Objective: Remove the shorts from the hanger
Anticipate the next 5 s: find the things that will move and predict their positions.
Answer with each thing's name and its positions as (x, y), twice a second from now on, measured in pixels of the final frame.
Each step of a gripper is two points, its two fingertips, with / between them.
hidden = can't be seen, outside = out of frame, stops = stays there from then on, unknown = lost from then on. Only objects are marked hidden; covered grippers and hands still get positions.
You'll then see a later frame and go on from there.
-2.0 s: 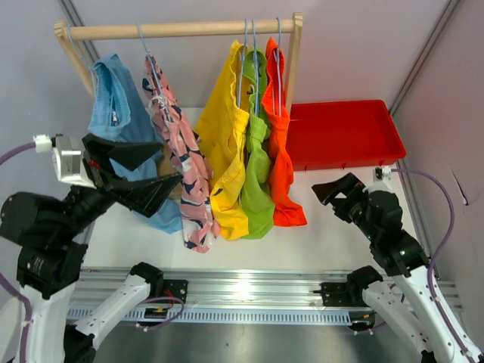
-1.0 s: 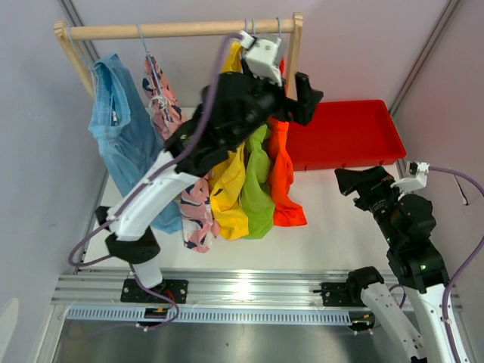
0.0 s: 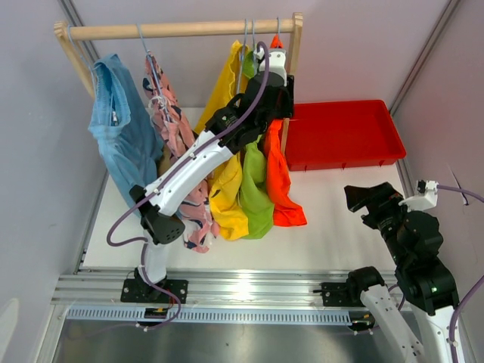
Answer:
orange shorts: (281, 147) (279, 146) (268, 140) (246, 145) (207, 189) (219, 203) (221, 203) (249, 188) (248, 196) (277, 212) (365, 117)
green shorts: (255, 151) (254, 151) (248, 153) (241, 153) (242, 140) (246, 143) (247, 145) (247, 145) (247, 145) (248, 147) (250, 149)
pink patterned shorts: (184, 157) (183, 157) (182, 157) (176, 156) (170, 148) (171, 149) (171, 149) (174, 150) stops
light blue wire hanger: (278, 72) (280, 71) (269, 64) (233, 86) (197, 145) (194, 153) (194, 153) (212, 140) (208, 113) (190, 76) (136, 116)
light blue wire hanger: (255, 72) (254, 72) (251, 72) (244, 76) (242, 81) (246, 82) stops
light blue wire hanger: (241, 70) (241, 70) (241, 70) (233, 74) (229, 77) (233, 77) stops
robot's left gripper: (277, 98)/(291, 99) (280, 94)/(280, 94) (263, 88)/(263, 88) (225, 108)/(225, 108) (187, 172)/(187, 172) (188, 184)/(188, 184) (190, 180)/(190, 180) (199, 183)/(199, 183) (200, 173)/(200, 173) (214, 104)/(214, 104) (142, 155)/(142, 155)
robot's right gripper: (347, 186)/(366, 199) (345, 189)/(364, 202) (343, 190)/(362, 203) (335, 191)/(354, 199) (320, 165)/(336, 155) (285, 160)/(299, 147) (285, 153)/(285, 153) (337, 113)/(338, 113) (333, 125)/(333, 126) (301, 174)/(301, 173) (403, 3)/(404, 3)

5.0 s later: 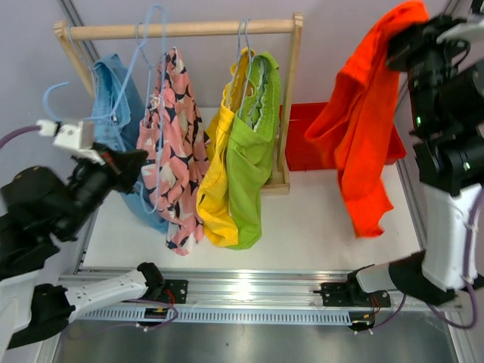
orange shorts: (365, 117) (374, 113) (359, 128) (349, 138) stops
green shorts: (250, 149) (250, 149) (250, 149) (250, 148) (250, 147) (250, 147) (250, 147) (250, 147) (250, 147) (247, 146) (242, 144)
light blue wire hanger: (132, 113) (174, 137) (186, 100) (196, 70) (198, 71) (195, 81) (194, 83) (191, 83) stops
light blue wire hanger: (249, 82) (249, 82) (249, 82) (249, 80) (248, 79) (248, 79) (248, 79) (248, 79) (248, 79) (246, 78) (240, 73)
robot's left gripper: (150, 150)/(150, 150) (173, 169)/(173, 169) (193, 146)/(193, 146) (200, 80)/(200, 80) (206, 92)/(208, 92) (184, 103)/(213, 104) (167, 92)/(200, 99) (219, 97)/(246, 107) (231, 96)/(257, 104) (242, 93)/(247, 94) (235, 84)/(235, 84)
robot's right gripper: (395, 17)/(396, 17) (394, 44)/(395, 45) (336, 136)/(356, 149) (333, 146)/(354, 159) (331, 161)/(352, 173) (334, 163)/(354, 176) (333, 164)/(354, 176) (336, 167)/(358, 180) (338, 171)/(361, 183) (337, 174)/(360, 186) (337, 175)/(360, 187)

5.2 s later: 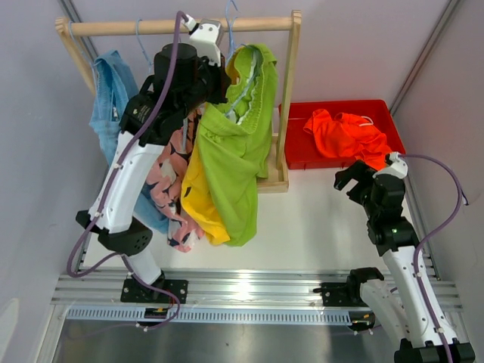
green shorts: (237, 142) (222, 157) (207, 188) (212, 189) (223, 181) (246, 170) (256, 166) (254, 192) (288, 168) (356, 112) (343, 120)
yellow shorts: (216, 150) (216, 148) (221, 140) (222, 142) (222, 143) (224, 146) (223, 148) (225, 147) (228, 147) stops
pink patterned shorts: (174, 152) (168, 151) (166, 145) (166, 145) (163, 146) (165, 148) (166, 150) stops
light blue wire hanger: (236, 68) (215, 95) (201, 145) (206, 150) (214, 154) (225, 145) (223, 119) (211, 112) (220, 127) (235, 153) (248, 117)
robot's left gripper: (229, 80)/(229, 80) (203, 122)/(203, 122) (190, 164)/(190, 164) (192, 171)/(192, 171) (201, 180)/(201, 180) (212, 190)/(212, 190) (216, 184)/(216, 184) (220, 156)/(220, 156) (231, 162)/(231, 162) (237, 188)/(237, 188) (260, 147)/(260, 147)
robot's right gripper: (338, 173)/(361, 185) (333, 165)/(355, 173) (290, 158)/(310, 149) (276, 146)/(291, 141) (289, 107)/(289, 107) (317, 74)/(317, 74) (316, 74)/(316, 74) (280, 143)/(280, 143) (334, 87)/(334, 87) outside (350, 76)/(363, 83)

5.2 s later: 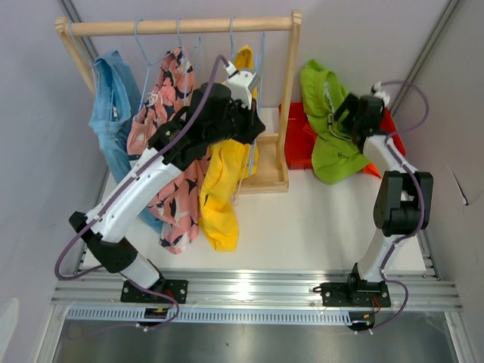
yellow shorts: (229, 150) (229, 150) (229, 149) (228, 148) (229, 147) (229, 147) (229, 147) (228, 147) (227, 146) (215, 163) (195, 191)
pink patterned shorts: (169, 151) (169, 151) (170, 151) (171, 151) (172, 152) (175, 152) (175, 152) (175, 152) (174, 152) (169, 147) (163, 140)
light blue wire hanger: (252, 104) (252, 70) (253, 75) (247, 81) (247, 81) (251, 80) (248, 80) (244, 80) (243, 80) (244, 80) (248, 80)
light blue wire hanger: (232, 77) (232, 77) (233, 76) (233, 76) (233, 76) (234, 76) (233, 76) (232, 76) (227, 69) (210, 97) (187, 150)
robot's left gripper: (263, 128)/(263, 128) (264, 89)/(264, 89) (266, 81)/(266, 81) (254, 104)/(273, 109) (191, 87)/(219, 95) (213, 87)/(238, 92) (214, 74)/(231, 77) (226, 78)/(230, 79) (231, 80)/(231, 80) (203, 70)/(203, 70) (183, 164)/(183, 164)
robot's right gripper: (337, 113)/(356, 125) (346, 127)/(365, 141) (343, 153)/(362, 166) (337, 162)/(356, 174) (337, 168)/(356, 180) (340, 172)/(360, 184) (340, 175)/(361, 187) (340, 178)/(360, 190) (342, 179)/(363, 191) (341, 176)/(363, 187) (318, 163)/(338, 160)

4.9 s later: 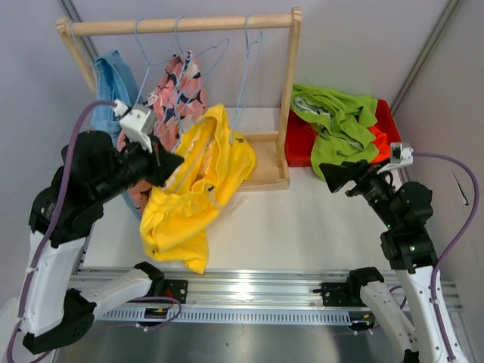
yellow shorts: (196, 188) (194, 210) (197, 216) (203, 209) (222, 197) (251, 189) (246, 196) (247, 224) (319, 135) (351, 103) (346, 127)
pink patterned shorts: (163, 140) (163, 141) (163, 144) (163, 145) (164, 147) (164, 153) stops
light blue wire hanger: (187, 144) (189, 188) (191, 197) (196, 194) (213, 191) (223, 176) (216, 161) (191, 147) (184, 158) (193, 132) (212, 85)
robot's left gripper: (183, 158)/(183, 158) (183, 208)/(183, 208) (177, 212)/(177, 212) (180, 208)/(180, 208) (199, 210)/(199, 210) (207, 214)/(207, 214) (204, 207)/(204, 207) (196, 167)/(196, 167) (186, 191)/(186, 191) (205, 162)/(205, 162) (220, 94)/(220, 94)
robot's right gripper: (321, 164)/(342, 162) (276, 174)/(293, 159) (268, 172)/(287, 158) (257, 170)/(261, 168) (299, 116)/(299, 116) (314, 94)/(314, 94) (305, 125)/(305, 125) (256, 200)/(256, 200) (400, 15)/(400, 15) (328, 102)/(353, 107) (321, 161)/(344, 171)

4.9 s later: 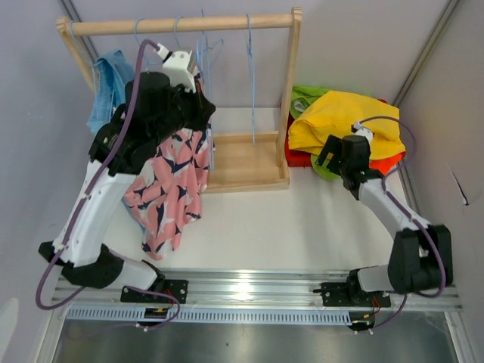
pink patterned shorts: (165, 153) (165, 153) (165, 153) (165, 153) (165, 153) (165, 153) (165, 153) (169, 153) (170, 148) (170, 167) (173, 212)
light blue wire hanger: (188, 82) (188, 82) (188, 82) (188, 82) (188, 82) (188, 82) (189, 82) (190, 82) (191, 82) (196, 82) (202, 82)
light blue wire hanger: (206, 91) (232, 67) (236, 67) (231, 79) stops
light blue wire hanger: (150, 78) (150, 78) (150, 78) (150, 78) (150, 78) (150, 78) (151, 78) (151, 76) (148, 65) (156, 92) (168, 155)
robot's left gripper: (214, 108)/(214, 108) (237, 81)/(237, 81) (242, 72)/(243, 72) (231, 81)/(246, 81) (167, 80)/(198, 85) (125, 88)/(158, 83) (136, 98)/(161, 93) (148, 96)/(154, 95) (157, 85)/(157, 85) (140, 112)/(140, 112) (173, 177)/(173, 177)
robot's right gripper: (320, 156)/(343, 166) (322, 179)/(343, 190) (320, 187)/(339, 198) (320, 188)/(340, 198) (321, 192)/(341, 202) (322, 195)/(341, 205) (322, 196)/(342, 205) (321, 196)/(341, 205) (321, 196)/(341, 205) (320, 191)/(340, 199) (309, 176)/(324, 168)

